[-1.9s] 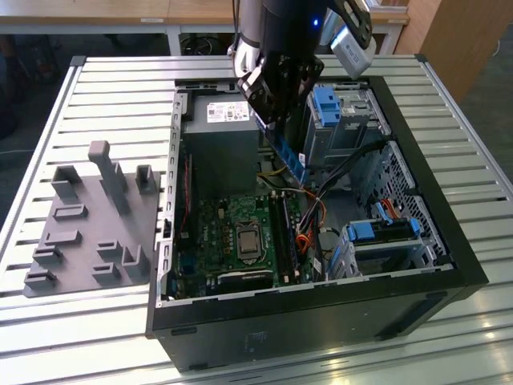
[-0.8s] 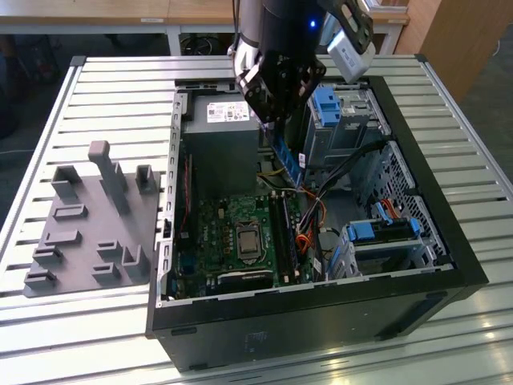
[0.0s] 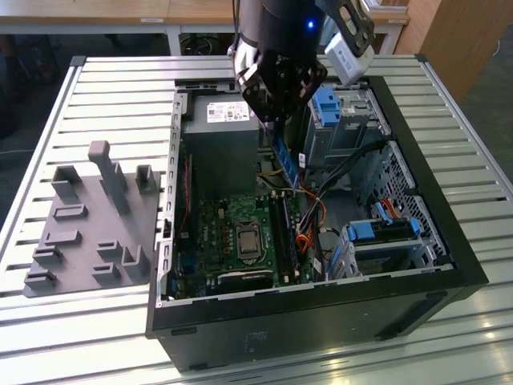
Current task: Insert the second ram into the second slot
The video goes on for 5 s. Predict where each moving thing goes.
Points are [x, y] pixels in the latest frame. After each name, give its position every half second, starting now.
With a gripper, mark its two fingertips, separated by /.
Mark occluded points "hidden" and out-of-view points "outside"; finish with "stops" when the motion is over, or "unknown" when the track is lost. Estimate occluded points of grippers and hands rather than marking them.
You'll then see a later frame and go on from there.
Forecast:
blue RAM stick: [280, 148] [280, 149] [279, 149] [279, 150] [279, 150] [278, 150] [277, 151] [277, 154] [277, 157] [277, 162] [277, 166]
black robot gripper: [274, 144]/[280, 142] [274, 144]/[280, 142] [274, 144]/[280, 143] [274, 144]/[280, 143] [274, 144]/[280, 144] [274, 144]/[279, 144] [273, 144]/[279, 144] [273, 147]/[279, 146] [273, 150]/[278, 149] [273, 155]/[279, 154] [274, 159]/[279, 158]

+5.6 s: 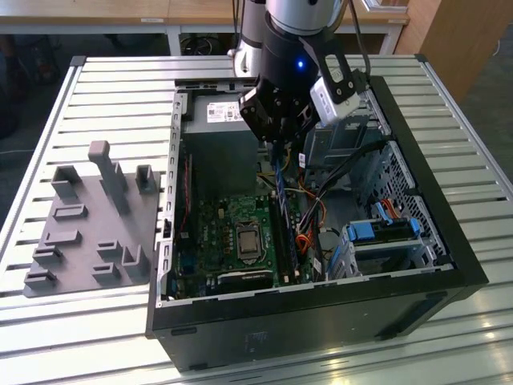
blue RAM stick: [277, 172] [277, 174] [277, 176] [277, 178] [277, 180] [277, 182] [277, 184] [277, 186] [277, 188] stops
black robot gripper: [274, 164]/[280, 164] [274, 167]/[280, 166] [274, 169]/[279, 168] [273, 171]/[279, 170] [273, 173]/[279, 172] [273, 175]/[279, 174] [273, 177]/[278, 176] [273, 179]/[278, 178] [273, 181]/[278, 180] stops

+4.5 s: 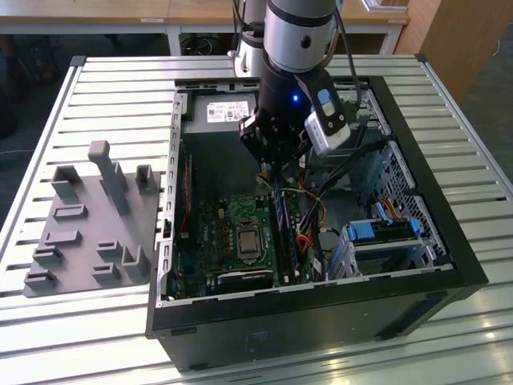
blue RAM stick: [277, 190] [276, 192] [276, 193] [276, 195] [276, 196] [276, 197] [276, 198] [275, 199] [275, 203] [275, 206] [276, 209]
black robot gripper: [273, 183]/[278, 182] [273, 185]/[278, 184] [272, 186]/[278, 185] [272, 188]/[277, 187] [272, 189]/[277, 188] [272, 190]/[277, 189] [272, 190]/[277, 190] [272, 192]/[277, 191] [271, 195]/[277, 195] [271, 199]/[277, 198] [272, 201]/[277, 201]

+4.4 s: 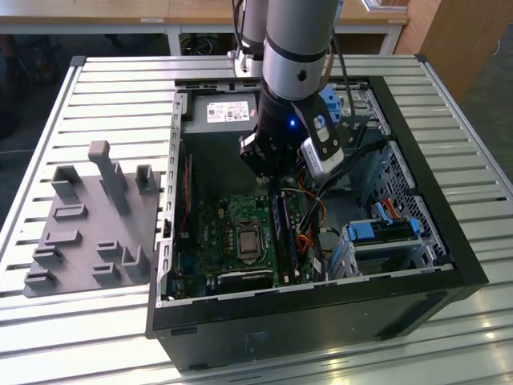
blue RAM stick: [275, 205] [275, 208] [276, 211] [276, 214] [277, 216] [277, 217] [277, 219] [277, 220] stops
black robot gripper: [271, 198]/[277, 197] [271, 201]/[277, 200] [272, 204]/[278, 203] [272, 206]/[278, 206] [273, 209]/[278, 208] [273, 210]/[278, 209] [273, 211]/[279, 211] [273, 213]/[279, 212] stops

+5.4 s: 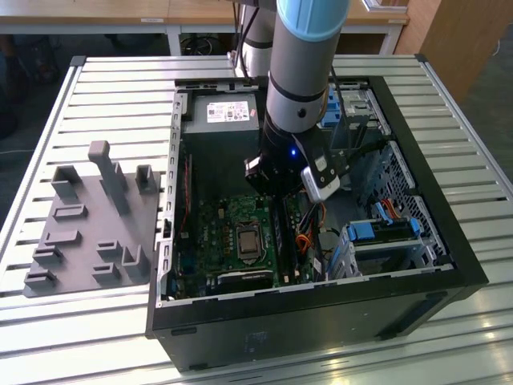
blue RAM stick: [278, 224] [278, 224] [278, 225] [279, 227] [279, 229] [279, 230] [280, 232] [281, 233] [281, 235] stops
black robot gripper: [274, 217]/[280, 216] [274, 217]/[280, 216] [274, 218]/[280, 217] [275, 220]/[280, 219] [275, 221]/[281, 221] [275, 223]/[281, 222] [276, 225]/[281, 224] [277, 226]/[282, 225] [277, 227]/[283, 227] stops

